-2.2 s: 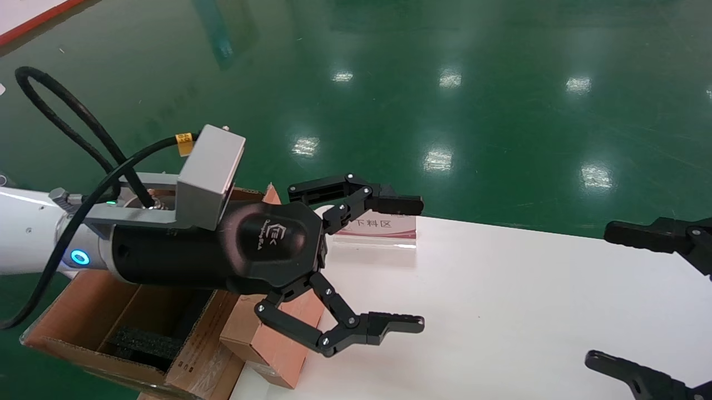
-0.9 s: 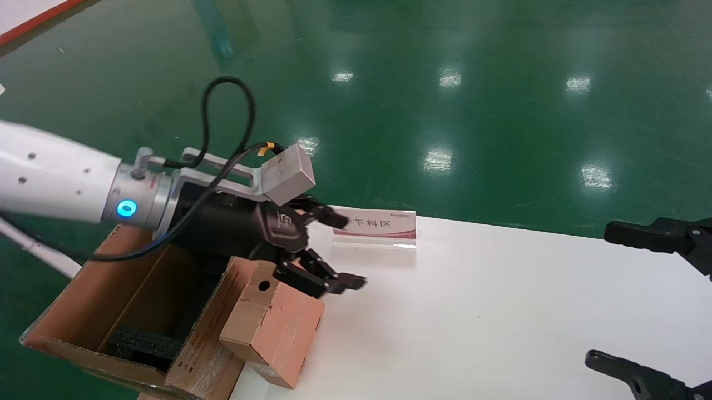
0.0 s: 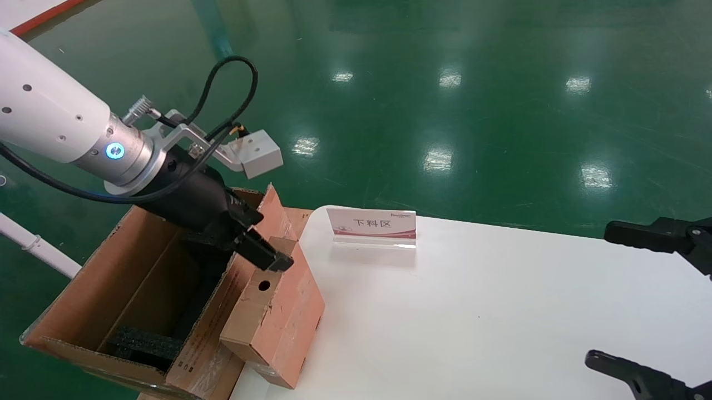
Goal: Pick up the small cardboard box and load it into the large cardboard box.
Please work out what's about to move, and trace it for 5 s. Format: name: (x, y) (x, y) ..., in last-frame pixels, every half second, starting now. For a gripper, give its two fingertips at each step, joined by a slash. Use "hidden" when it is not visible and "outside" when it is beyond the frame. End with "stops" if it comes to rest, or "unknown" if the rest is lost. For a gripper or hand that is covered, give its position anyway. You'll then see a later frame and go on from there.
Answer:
small cardboard box: (275, 316) (275, 316) (275, 316) (275, 315) (274, 314) (273, 314) (271, 313) (267, 311) (282, 241) (279, 146) (156, 148)
robot's left gripper: (300, 263)/(281, 223) (286, 290)/(268, 248) (285, 305)/(267, 263) (287, 312)/(269, 271) (288, 310)/(270, 270) (288, 309)/(270, 270) (287, 306)/(273, 274) (285, 299)/(278, 284) (293, 266)/(291, 262) (286, 134)/(284, 132) (190, 125)/(188, 123)

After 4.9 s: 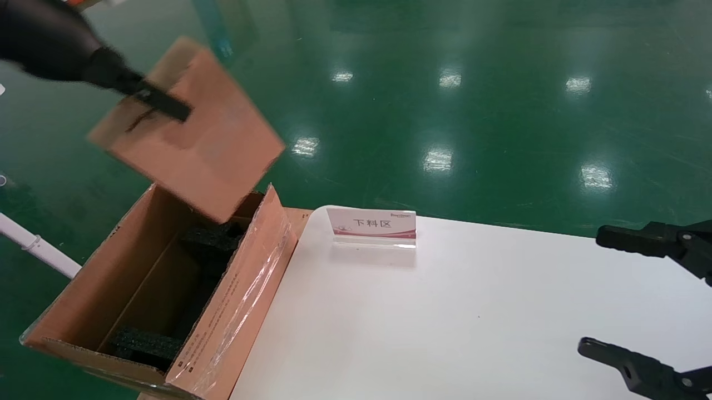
small cardboard box: (189, 130) (133, 196) (129, 242) (139, 266) (135, 271) (127, 266) stops
robot's left gripper: (214, 111)/(212, 109) (153, 172)/(151, 171) (148, 216)/(146, 215) (156, 240)/(154, 239) (150, 247)/(148, 246) (141, 242)/(139, 241) (139, 238)/(137, 237) (138, 234)/(136, 233) (137, 229)/(135, 228) (139, 237)/(137, 235) (139, 242)/(137, 241)

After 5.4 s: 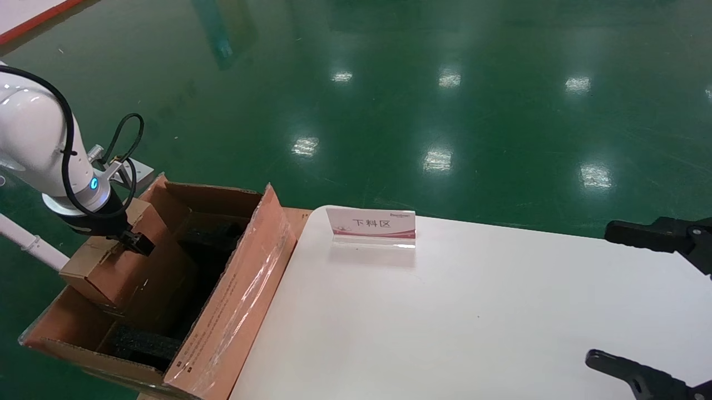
small cardboard box: (132, 267) (135, 269) (187, 304) stops
robot's left gripper: (139, 242)/(136, 240) (144, 244)/(129, 236) (155, 243)/(126, 226) (214, 209)/(182, 185) (255, 194)/(226, 165) (304, 222)/(282, 187) (365, 265)/(350, 218) (416, 306)/(409, 238) (431, 331)/(433, 230) (421, 334)/(425, 219) (424, 335)/(428, 222)

